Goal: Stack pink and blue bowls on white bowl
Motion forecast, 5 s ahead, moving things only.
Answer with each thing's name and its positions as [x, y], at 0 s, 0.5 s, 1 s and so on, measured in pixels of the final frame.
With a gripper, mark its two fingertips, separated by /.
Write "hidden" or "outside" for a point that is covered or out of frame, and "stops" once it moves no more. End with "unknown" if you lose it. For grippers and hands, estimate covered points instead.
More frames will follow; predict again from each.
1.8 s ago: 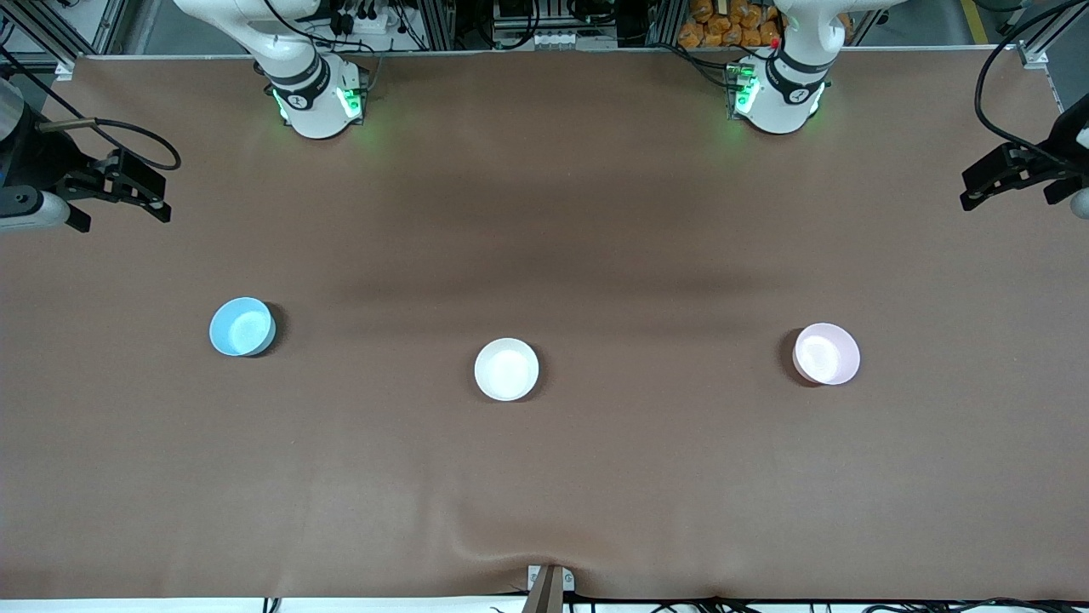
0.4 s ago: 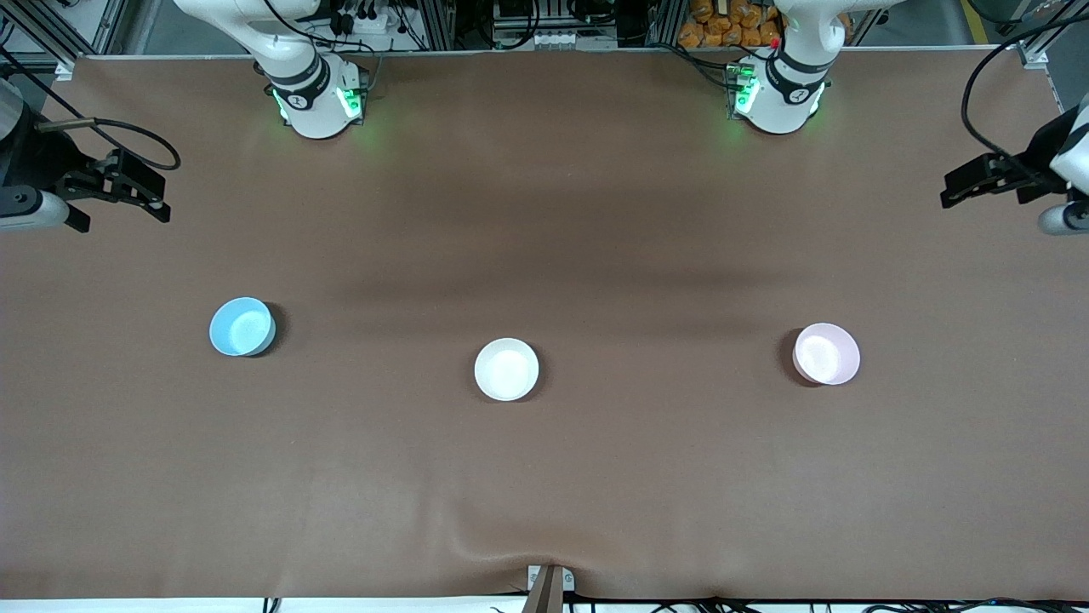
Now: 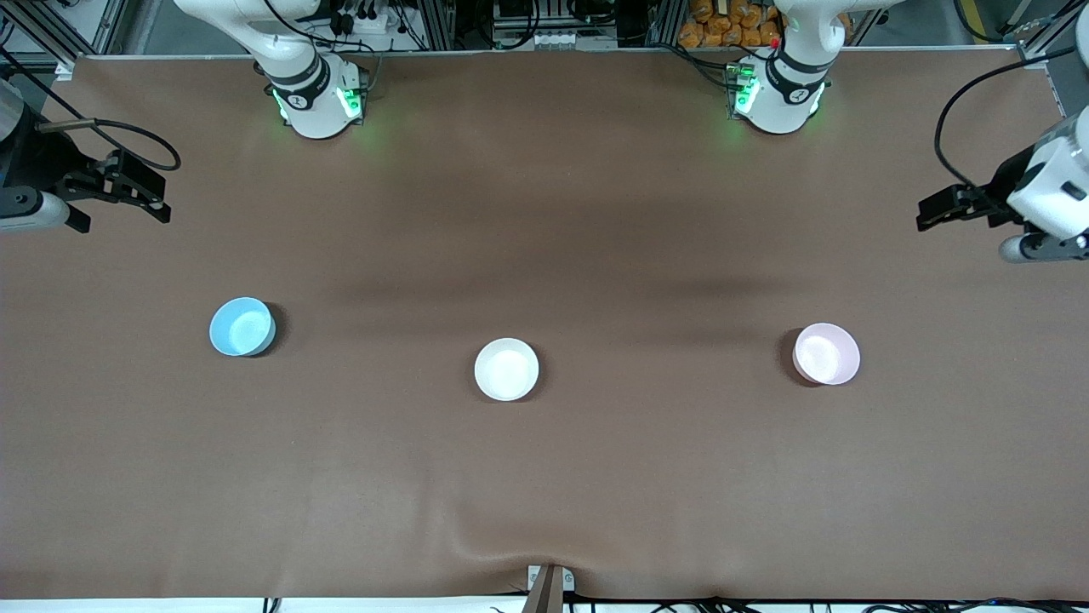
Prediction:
robot's left gripper: [921, 226]/[985, 222] [903, 257]/[962, 251] [893, 278]/[948, 271] [886, 284]/[940, 278] [883, 300]/[934, 293] [863, 340]/[910, 334] [853, 356]/[896, 350] [848, 352]/[878, 348] [843, 350]/[865, 347] [849, 351]/[851, 350] [846, 355]/[848, 355]

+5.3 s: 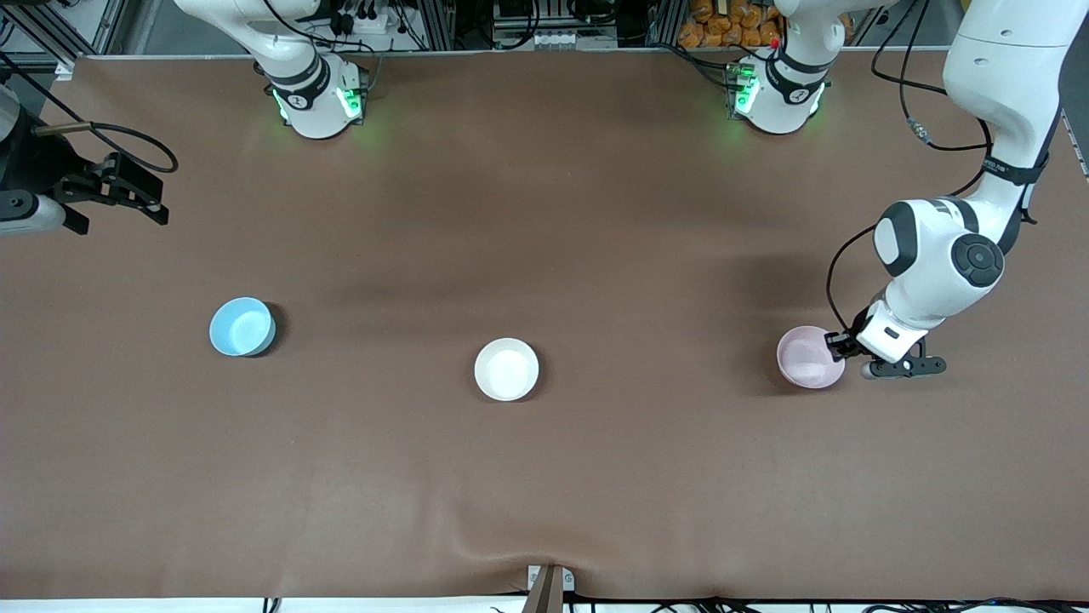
pink bowl: [810, 358] [801, 352] [792, 348] [796, 346] [790, 345] [780, 343] [731, 343] [629, 343] [543, 346] [508, 353] [502, 361]
robot's left gripper: [836, 358]/[837, 358] [830, 352]/[831, 352] [818, 348]/[820, 348] [824, 345]/[826, 345] [830, 343]/[832, 343] [834, 344]/[836, 344] [767, 333]/[769, 332] [656, 324]/[657, 324] [567, 339]/[568, 338] [535, 348]/[536, 348] [529, 358]/[530, 358]

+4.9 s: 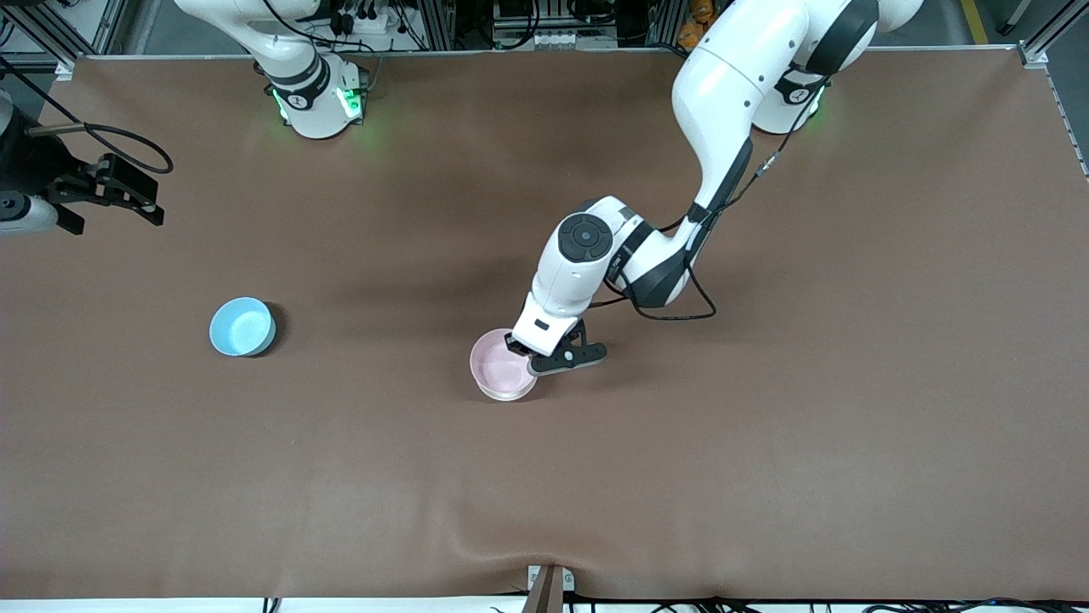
robot's left gripper: [530, 356]/[531, 356] [526, 358]/[528, 358] [518, 354]/[528, 352] [543, 360]/[589, 347] [713, 329]/[772, 309] [846, 294]/[907, 274] [921, 252]/[983, 234] [925, 226]/[986, 207] [937, 223]/[1000, 207] [925, 220]/[988, 206] [909, 216]/[973, 203]
robot's right gripper: [85, 227]/[159, 219] [85, 227]/[159, 219] [85, 227]/[158, 219] [85, 228]/[158, 219] [77, 254]/[144, 252] [83, 291]/[140, 292] [146, 321]/[196, 319] [152, 325]/[195, 319] [178, 333]/[207, 329] [194, 333]/[214, 331] [201, 334]/[215, 332]

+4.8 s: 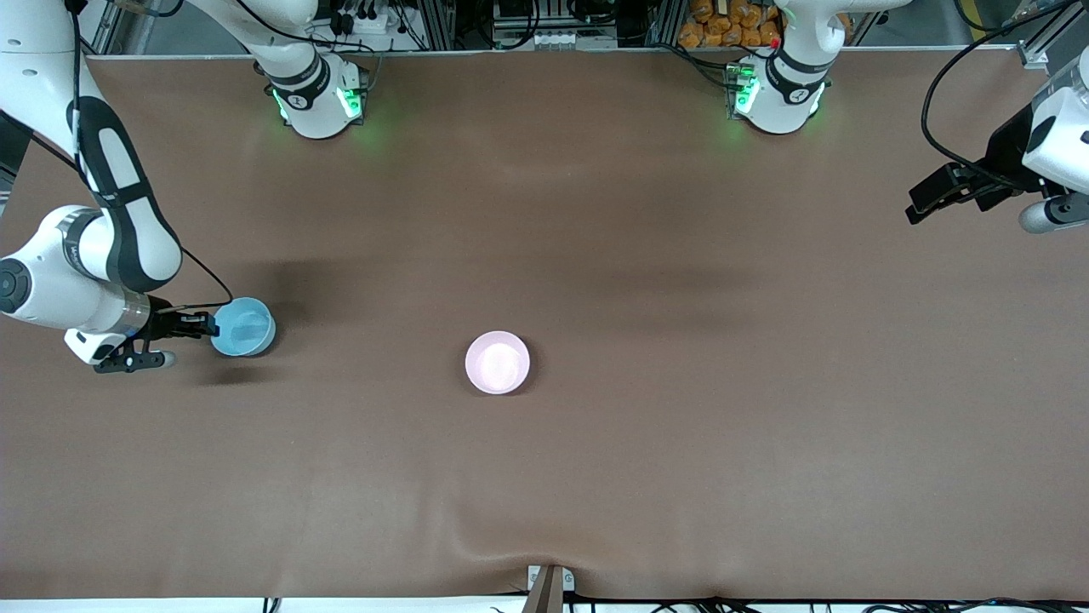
blue bowl: [242, 327] [242, 327] [252, 329] [288, 331] [360, 340] [432, 349] [495, 358] stops
robot's left gripper: [912, 219]/[975, 206] [909, 208]/[972, 195] [911, 208]/[974, 195] [907, 208]/[972, 200] [899, 218]/[963, 215] [903, 217]/[967, 215] [911, 215]/[978, 216] [904, 221]/[970, 223] stops
robot's right gripper: [197, 333]/[215, 331] [207, 333]/[215, 332] [222, 331]/[222, 331] [257, 331]/[258, 331] [348, 336]/[349, 336] [441, 336]/[442, 336] [466, 346]/[467, 346] [466, 351]/[466, 351] [469, 349]/[470, 350] [460, 350]/[472, 355] [406, 362]/[450, 381]

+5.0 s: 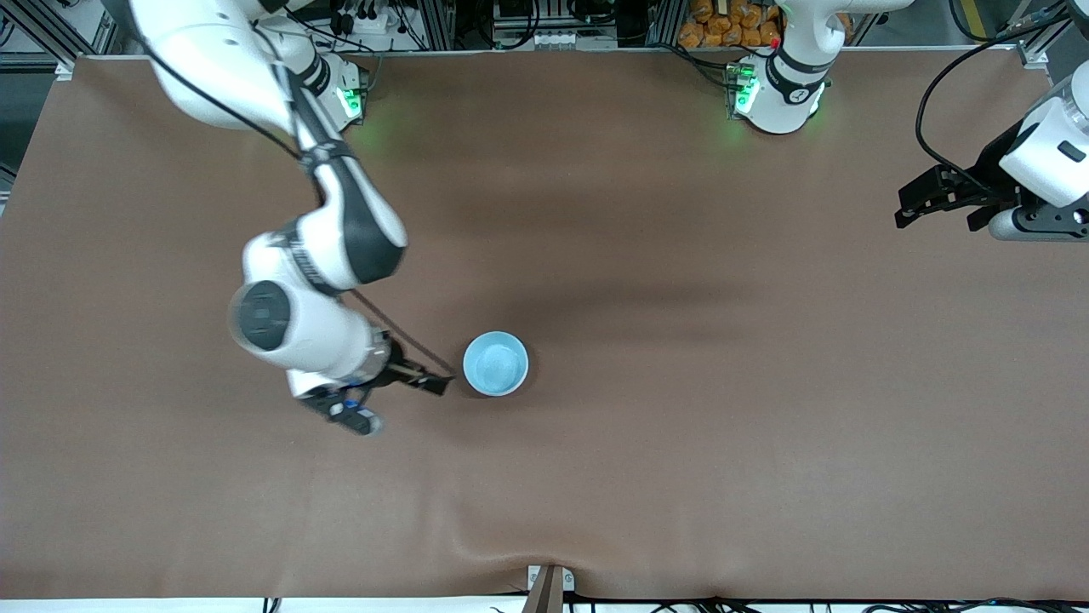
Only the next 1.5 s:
robot's left gripper: [899, 223]/[966, 225] [906, 208]/[978, 207] [926, 194]/[999, 192] [931, 195]/[1006, 193]
robot's right gripper: [399, 365]/[443, 385] [290, 371]/[335, 391] [124, 273]/[187, 283] [85, 217]/[154, 219]

